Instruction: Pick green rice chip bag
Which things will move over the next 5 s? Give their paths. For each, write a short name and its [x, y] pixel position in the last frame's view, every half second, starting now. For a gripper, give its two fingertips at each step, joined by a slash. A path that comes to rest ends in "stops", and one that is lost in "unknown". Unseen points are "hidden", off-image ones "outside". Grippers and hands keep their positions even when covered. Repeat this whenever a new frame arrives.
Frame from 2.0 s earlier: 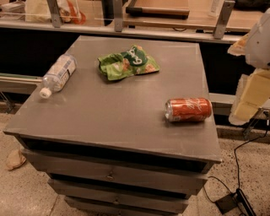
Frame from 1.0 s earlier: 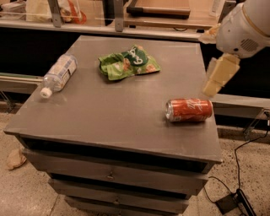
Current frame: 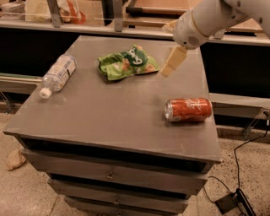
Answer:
robot gripper: [164, 74]/[164, 28] [145, 72]/[153, 30] [132, 74]/[142, 37] [129, 75]/[139, 41] [128, 74]/[136, 46] [132, 68]/[136, 51] [139, 55]/[138, 51] [147, 50]/[145, 45] [146, 50]/[144, 45] [141, 53]/[141, 46] [136, 60]/[139, 47]

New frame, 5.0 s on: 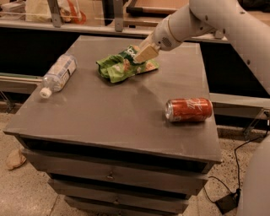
robot gripper: [136, 60]/[139, 47] [134, 71]/[144, 43] [132, 75]/[144, 44] [131, 74]/[141, 48] [132, 70]/[138, 53] [133, 66]/[137, 55] [135, 65]/[137, 56] [138, 61]/[137, 55] [140, 59]/[138, 54] [142, 54]/[141, 49] [144, 49]/[143, 44]

